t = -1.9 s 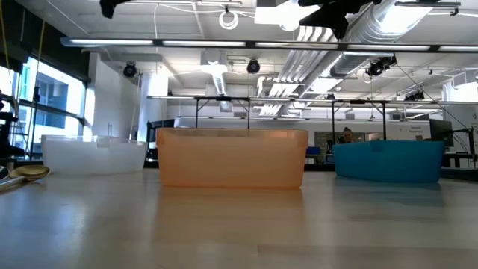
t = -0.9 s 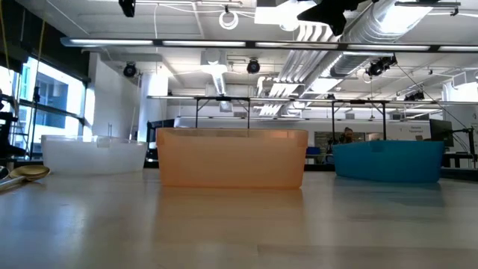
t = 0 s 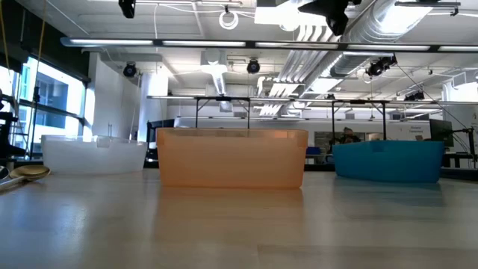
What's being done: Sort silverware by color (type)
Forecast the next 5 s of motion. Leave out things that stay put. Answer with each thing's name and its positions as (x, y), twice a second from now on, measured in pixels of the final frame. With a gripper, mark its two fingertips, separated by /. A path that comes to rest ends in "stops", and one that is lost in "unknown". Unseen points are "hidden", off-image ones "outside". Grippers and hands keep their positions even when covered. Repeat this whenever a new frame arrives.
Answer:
robot's right gripper: outside/(298, 8) outside/(384, 15) outside outside outside outside outside outside outside outside outside

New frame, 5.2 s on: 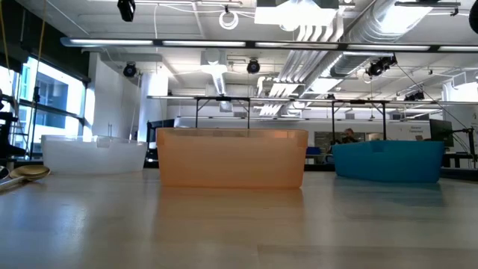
black spoon: hidden hidden (354, 28) (317, 27) (276, 24) (263, 16) (257, 15) (250, 14) (243, 13) (235, 16) (236, 17)
robot's right gripper: outside outside (397, 59)/(397, 59) (298, 29)/(298, 29) (258, 4)/(258, 4) (257, 1)/(257, 1) outside outside outside outside outside

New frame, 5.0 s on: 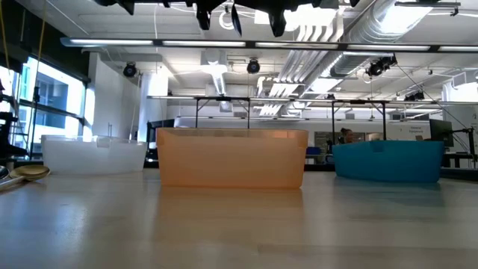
black spoon: (236, 17) (236, 19) (237, 21) (230, 20) (210, 16) (190, 12) (186, 11) (163, 51) (117, 99) (97, 128) (85, 145)
robot's left gripper: outside outside outside outside outside outside outside (183, 24)/(183, 24) (133, 84)/(133, 84) (120, 113)/(120, 113) (114, 131)/(115, 131)
robot's right gripper: outside outside outside/(234, 4) (238, 1)/(239, 14) outside/(252, 11) outside/(251, 5) outside/(251, 5) (252, 3)/(254, 14) (253, 6)/(255, 17) stops

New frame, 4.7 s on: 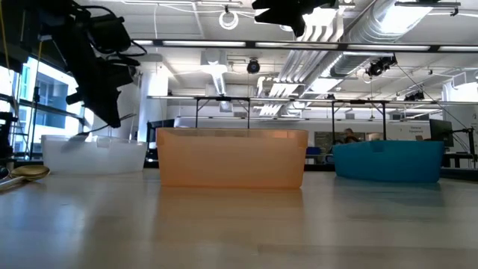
black spoon: (96, 132) (78, 153) hidden hidden hidden hidden hidden hidden hidden hidden hidden
translucent white bin: (94, 155) (94, 155) (88, 155) (84, 155) stops
robot's left gripper: (120, 115)/(120, 115) (113, 137)/(113, 137) (106, 153)/(106, 153) (104, 154)/(106, 154) (104, 152)/(109, 153) (115, 130)/(119, 130) (158, 69)/(163, 63) outside outside stops
robot's right gripper: (253, 9)/(255, 19) (254, 10)/(256, 20) (254, 11)/(256, 21) (255, 15)/(257, 25) (256, 15)/(258, 25) (256, 15)/(258, 25) (256, 15)/(258, 25) (253, 6)/(255, 17) outside/(258, 6) stops

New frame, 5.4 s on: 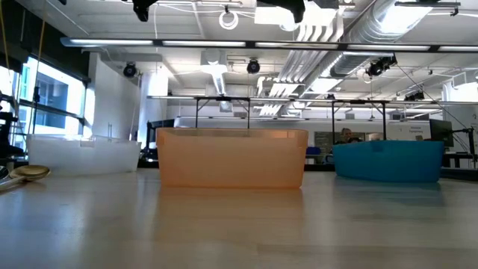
robot's left gripper: outside outside outside outside outside (89, 16)/(67, 0) outside outside outside outside outside
robot's right gripper: outside outside/(259, 3) outside outside outside outside/(272, 1) outside/(273, 8) (273, 1)/(274, 12) stops

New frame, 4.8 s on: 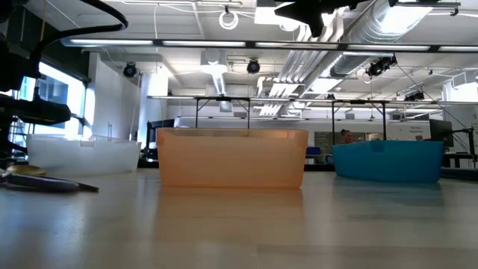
robot's right gripper: (273, 2)/(274, 13) (274, 7)/(275, 18) (274, 7)/(275, 18) (273, 1)/(274, 12) outside stops

